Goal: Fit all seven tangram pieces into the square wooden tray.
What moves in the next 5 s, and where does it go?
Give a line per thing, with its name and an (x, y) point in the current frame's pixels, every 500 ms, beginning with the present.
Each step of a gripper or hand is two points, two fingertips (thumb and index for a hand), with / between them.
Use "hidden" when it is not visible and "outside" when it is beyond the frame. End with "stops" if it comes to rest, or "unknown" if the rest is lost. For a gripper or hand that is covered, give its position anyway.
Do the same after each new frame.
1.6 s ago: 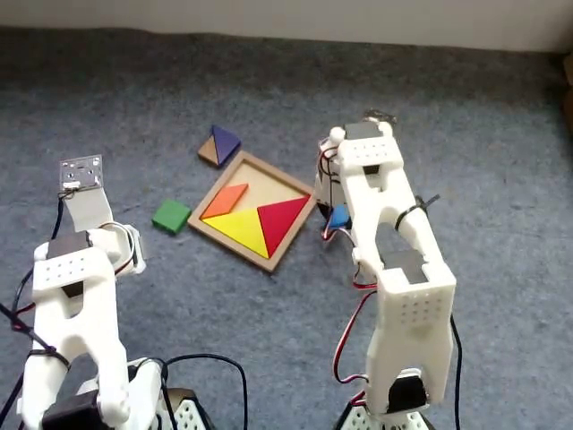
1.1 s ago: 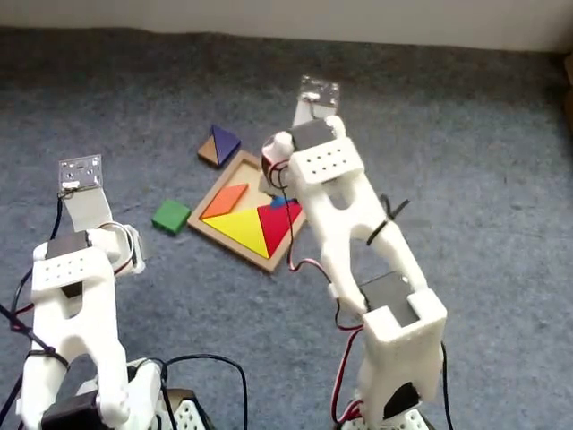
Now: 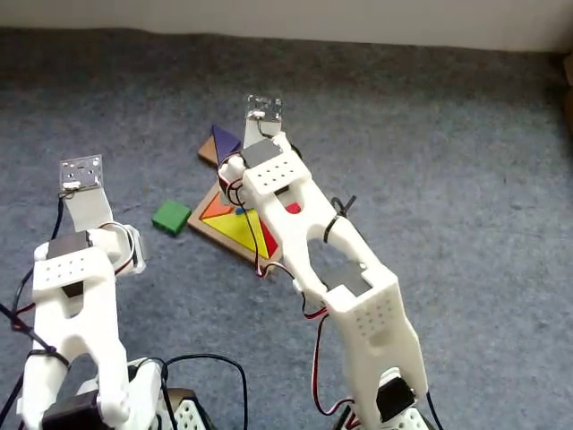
left gripper: (125, 255)/(136, 253) (125, 255)/(136, 253) (125, 255)/(136, 253) (125, 255)/(136, 253) (125, 255)/(136, 253) (125, 255)/(136, 253) (120, 250)/(135, 245) (113, 225)/(165, 216) (125, 224)/(179, 208) (142, 229)/(187, 208) (156, 233)/(193, 207)
right gripper: (235, 202)/(256, 199) (237, 198)/(257, 195) (240, 196)/(258, 193) (228, 214)/(248, 210) (228, 213)/(247, 210) (264, 239)/(284, 235) (335, 261)/(354, 260) (352, 271)/(368, 274) (352, 274)/(368, 278) stops

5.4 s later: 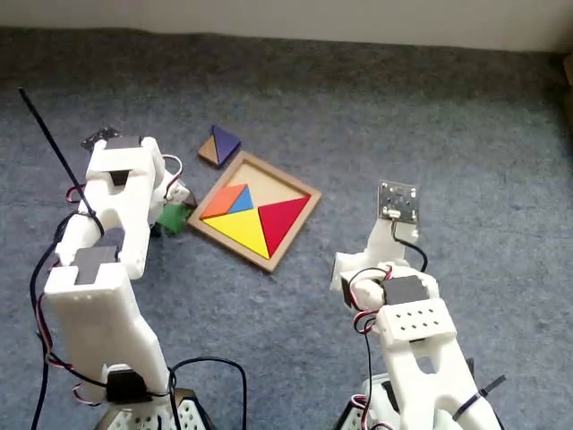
green square: (173, 217) (177, 211) (214, 200) (251, 190) (266, 188) stops
small brown triangle: (209, 151) (209, 151) hidden hidden hidden hidden hidden hidden hidden (201, 153) (196, 153)
left gripper: (157, 232)/(193, 206) (162, 219)/(192, 201) (200, 206)/(229, 194) (237, 193)/(266, 188) (252, 188)/(285, 189) (250, 189)/(292, 194) (235, 189)/(262, 191) (233, 184)/(254, 182) (217, 171)/(239, 168) (193, 156)/(220, 152) (180, 151)/(210, 148)

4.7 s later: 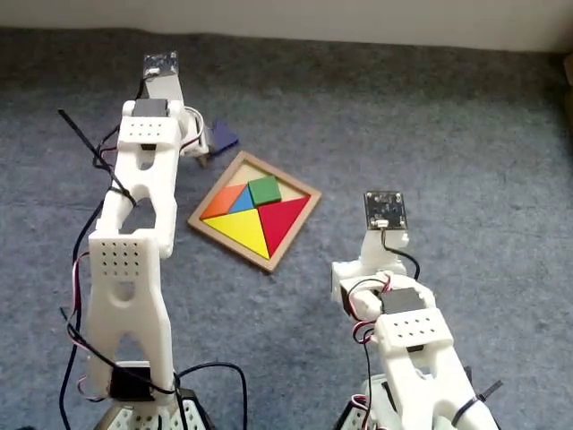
small brown triangle: (201, 153) (192, 152) (187, 152) (188, 153) hidden (181, 153) (181, 153) (181, 150) (180, 150) hidden (188, 187)
purple triangle: (222, 138) (216, 134) (213, 131) (206, 131) (196, 131) (196, 131) (196, 131) (196, 130) (197, 127) stops
left gripper: (184, 150)/(213, 146) (178, 152)/(209, 149) (176, 153)/(204, 150) (173, 154)/(194, 151) (168, 154)/(186, 155) (169, 150)/(196, 151) (166, 151)/(194, 154) (163, 152)/(188, 155) (168, 150)/(189, 153) (175, 156)/(190, 162) (178, 180)/(194, 187)
human hand: outside outside outside outside outside outside outside (71, 428)/(87, 428) (97, 428)/(113, 426) outside outside

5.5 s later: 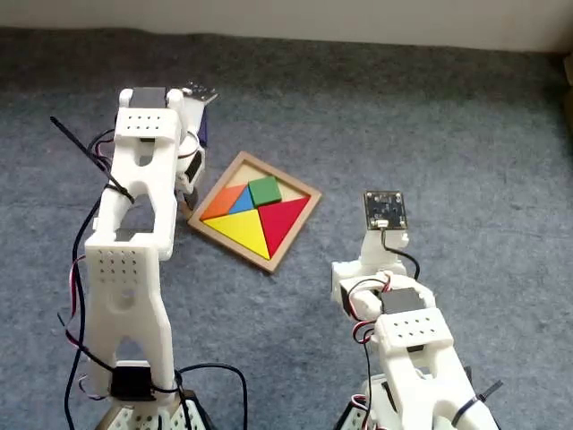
small brown triangle: (184, 206) (176, 211) (177, 211) (177, 211) (178, 211) (182, 205) (216, 194) hidden (276, 218) stops
left gripper: (175, 197)/(192, 208) (158, 188)/(204, 202) (149, 199)/(181, 223) (157, 200)/(181, 222) (165, 201)/(180, 221) (169, 197)/(176, 214) (202, 187)/(209, 205) (249, 197)/(257, 214) (269, 202)/(285, 222) (260, 191)/(279, 211) (261, 197)/(278, 222)

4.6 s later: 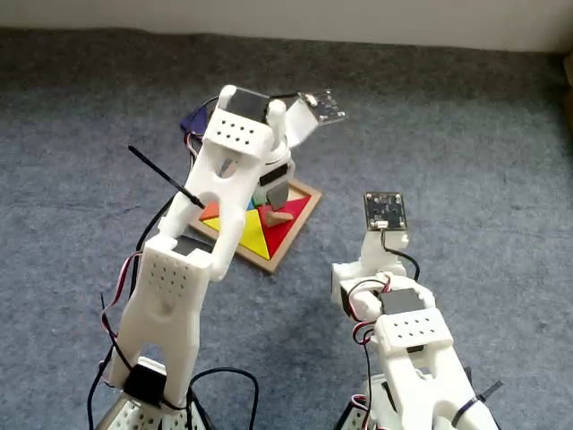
small brown triangle: (278, 218) (276, 217) (275, 212) (276, 211) (276, 211) (276, 211) (276, 210) (284, 203) (290, 191) stops
left gripper: (257, 188)/(277, 209) (261, 199)/(278, 225) (257, 197)/(270, 218) (258, 183)/(273, 202) (251, 192)/(266, 210) (254, 208)/(269, 224) (259, 202)/(268, 216) (271, 200)/(280, 213) (273, 189)/(284, 201) (250, 170)/(266, 179) (178, 125)/(212, 127)

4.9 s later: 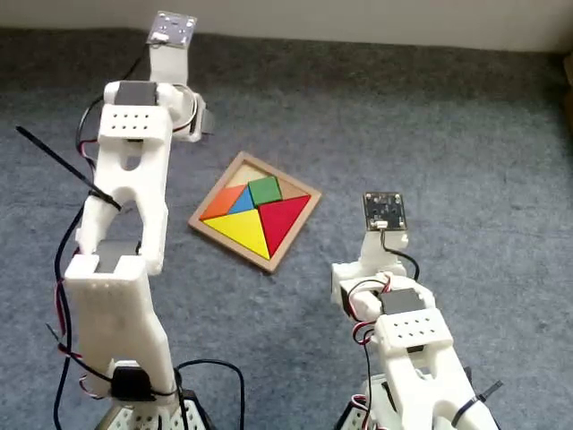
purple triangle: hidden hidden (197, 125) (197, 125) (196, 125) (196, 125) hidden hidden (193, 162) stops
left gripper: (178, 124)/(212, 126) (177, 131)/(214, 130) (176, 136)/(214, 133) (176, 133)/(209, 133) (176, 130)/(204, 133) (178, 129)/(201, 135) (185, 135)/(206, 145) (189, 143)/(206, 159) (179, 159)/(196, 171) (162, 154)/(196, 169) (167, 156)/(206, 171)
human hand: outside outside (78, 397)/(99, 425) (76, 400)/(95, 425) (75, 403)/(90, 426) (74, 405)/(86, 426) outside outside outside outside outside

